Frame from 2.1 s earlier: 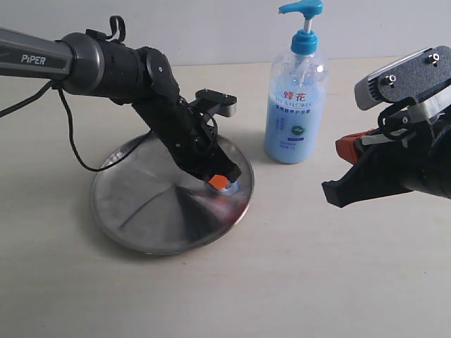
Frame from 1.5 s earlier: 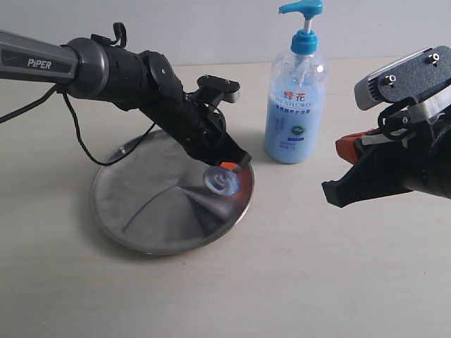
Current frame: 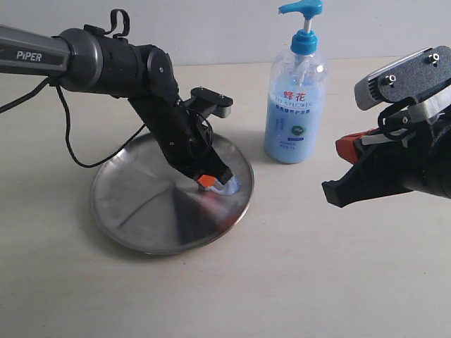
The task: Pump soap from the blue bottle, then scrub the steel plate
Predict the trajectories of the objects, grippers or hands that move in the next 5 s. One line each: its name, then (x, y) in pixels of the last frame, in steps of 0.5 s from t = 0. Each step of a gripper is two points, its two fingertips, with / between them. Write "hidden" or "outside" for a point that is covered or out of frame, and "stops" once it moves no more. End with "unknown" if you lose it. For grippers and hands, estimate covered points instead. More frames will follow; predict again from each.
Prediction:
left gripper: (206, 186)/(211, 183) (230, 189)/(235, 186) (234, 183)/(238, 180) (233, 183)/(238, 180) (232, 185)/(237, 182) (229, 185)/(234, 181) (217, 171)/(222, 168) (208, 176)/(213, 173) (218, 194)/(224, 191) (230, 198)/(235, 194) (233, 179)/(238, 175)

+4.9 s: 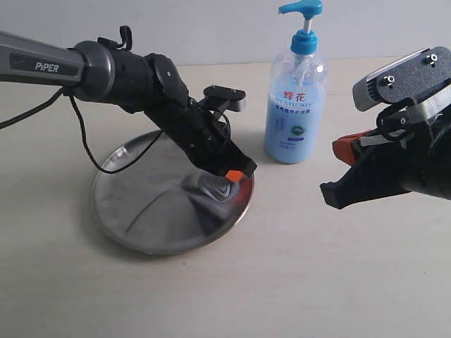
left gripper: (235, 181)/(240, 177) (223, 173)/(228, 170) (213, 176)/(218, 173) (220, 195)/(225, 191) (236, 197)/(241, 194) (229, 183)/(234, 180) (215, 180)/(220, 178) (214, 177)/(218, 175) (217, 178)/(222, 176) (223, 190)/(228, 187) (219, 192)/(224, 190)

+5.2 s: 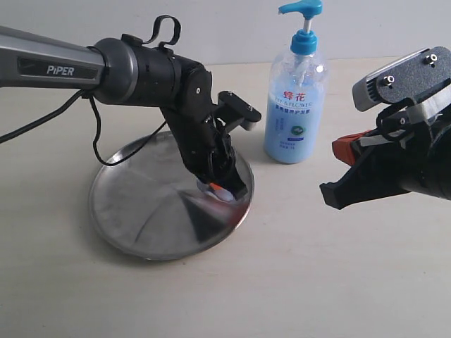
left gripper: (215, 189)/(220, 188) (212, 178)/(217, 177) (216, 177)/(221, 175) (218, 181)/(223, 179) (217, 179)/(222, 177) (216, 176)/(221, 174) (213, 166)/(218, 164) (189, 151)/(195, 149) (110, 130)/(117, 127) (67, 120)/(70, 108) outside

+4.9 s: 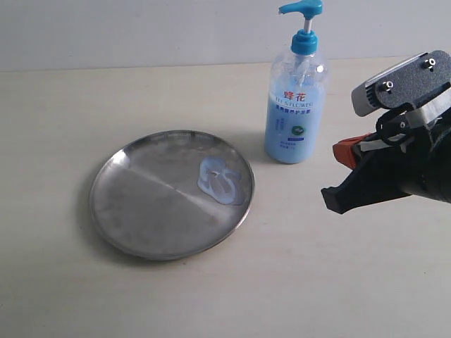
right gripper: (334, 152)/(337, 146) (330, 140)/(333, 132) (314, 132)/(319, 121) (384, 170)/(388, 159) outside outside outside outside outside outside outside

